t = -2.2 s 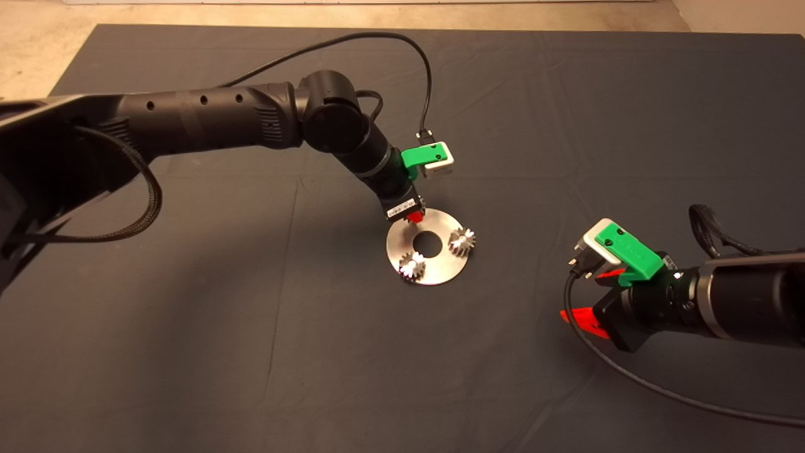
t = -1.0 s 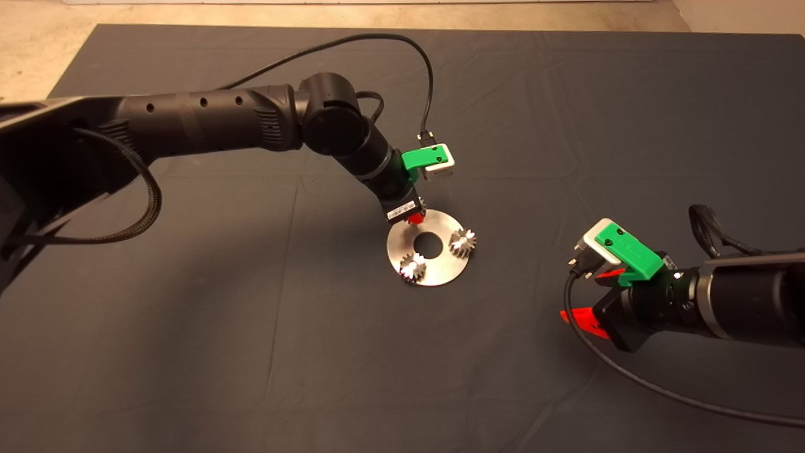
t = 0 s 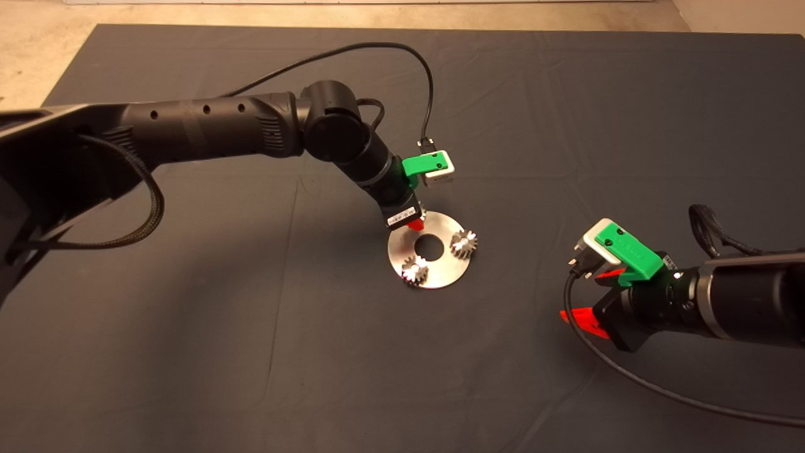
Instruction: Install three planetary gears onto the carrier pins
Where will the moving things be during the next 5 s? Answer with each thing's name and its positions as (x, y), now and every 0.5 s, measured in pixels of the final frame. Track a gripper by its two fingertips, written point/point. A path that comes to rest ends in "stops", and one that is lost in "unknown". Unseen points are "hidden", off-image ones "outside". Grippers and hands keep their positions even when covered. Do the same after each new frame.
robot's left gripper: (415, 211)/(421, 227) (415, 211)/(421, 227) (416, 212)/(422, 228) (420, 211)/(427, 227) (420, 210)/(426, 226) (419, 209)/(425, 225) (414, 209)/(422, 228) (397, 182)/(407, 206) (350, 184)/(360, 209) (308, 182)/(322, 216) (294, 253)/(316, 301)
robot's right gripper: (565, 314)/(596, 287) (565, 314)/(596, 287) (565, 314)/(596, 287) (565, 314)/(596, 287) (566, 314)/(596, 287) (565, 314)/(596, 287) (566, 314)/(596, 287) (566, 314)/(596, 287) (566, 314)/(596, 287) (561, 314)/(591, 286) (516, 311)/(544, 277)

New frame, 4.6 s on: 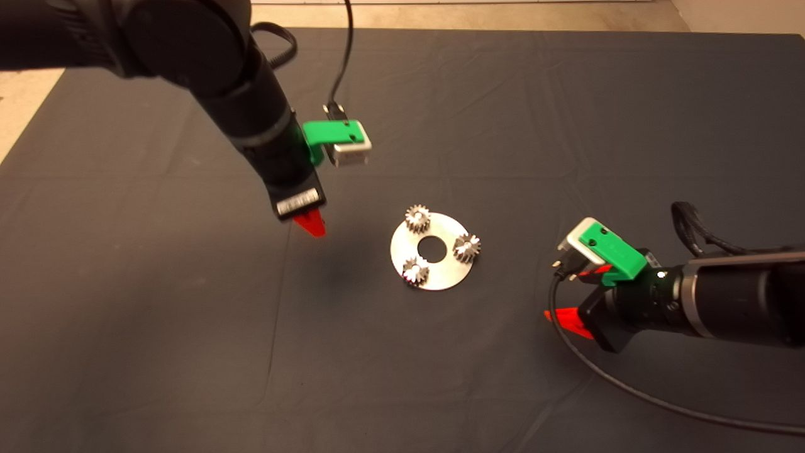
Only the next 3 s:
robot's left gripper: (310, 197)/(325, 234) (287, 263)/(311, 313) (278, 276)/(311, 326) (286, 309)/(320, 352) (274, 305)/(310, 344) (280, 309)/(316, 347) (291, 317)/(326, 353)
robot's right gripper: (549, 313)/(578, 283) (511, 304)/(539, 269) (477, 298)/(506, 259) (471, 297)/(501, 260) (491, 311)/(522, 279) (514, 335)/(545, 310) (504, 339)/(534, 313)

